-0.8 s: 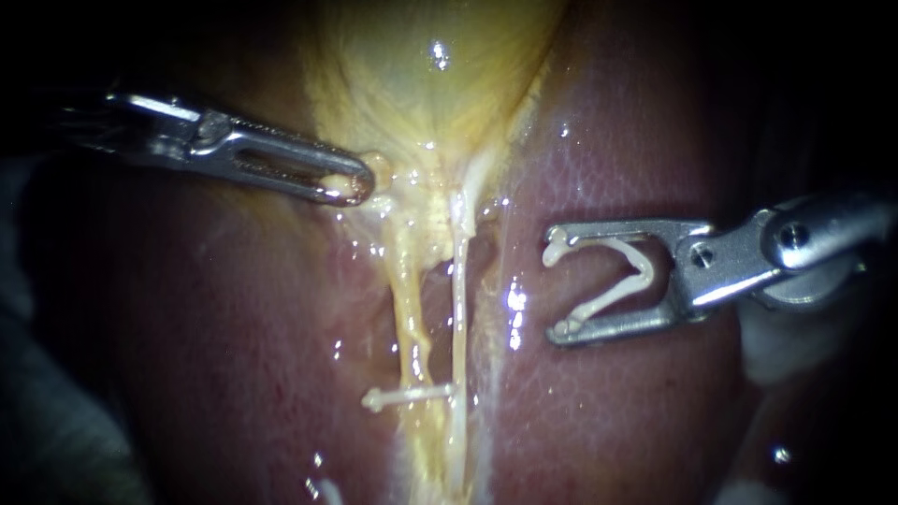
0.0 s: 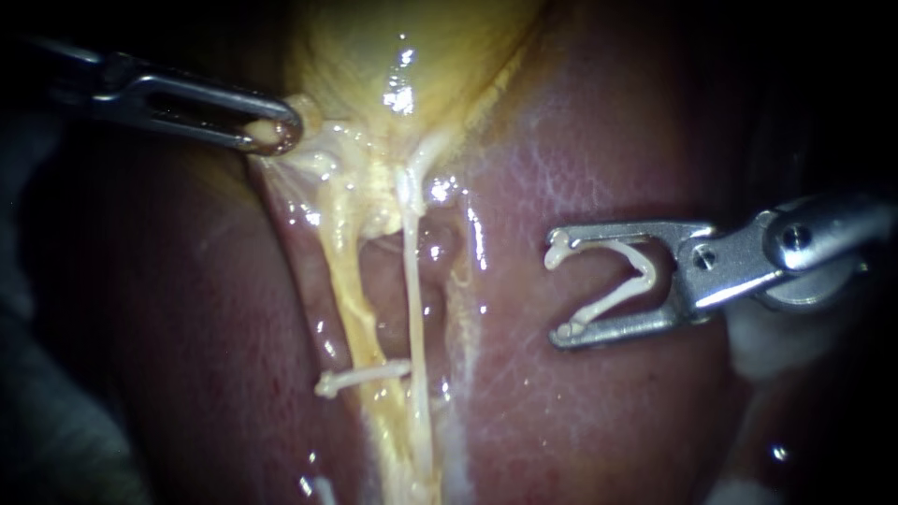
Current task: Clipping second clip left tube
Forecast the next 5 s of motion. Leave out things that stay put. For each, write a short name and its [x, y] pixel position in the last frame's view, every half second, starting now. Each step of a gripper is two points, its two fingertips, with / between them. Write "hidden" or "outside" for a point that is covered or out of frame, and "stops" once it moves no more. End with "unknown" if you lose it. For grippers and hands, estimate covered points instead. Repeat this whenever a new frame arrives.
white surgical clip: [602, 282] [549, 305] [496, 328] [444, 349] [429, 347] [410, 336] [373, 340] [345, 358] [332, 379] stops
white surgical clip: [362, 376] [360, 375] [358, 375] [359, 375] [359, 375] [358, 375] [357, 376] [353, 380] [344, 394] stops
thick yellow duct: [362, 344] [360, 343] [357, 341] [356, 341] [356, 341] [356, 341] [355, 341] [350, 345] [339, 354] stops
right gripper: [549, 237]/[551, 339] [496, 260]/[496, 362] [443, 284]/[442, 384] [394, 313]/[392, 404] [383, 313]/[380, 395] [370, 302]/[363, 382] [333, 309]/[327, 389] [298, 333]/[299, 408] [282, 355]/[284, 431] [281, 363]/[284, 438] [280, 376]/[281, 411]

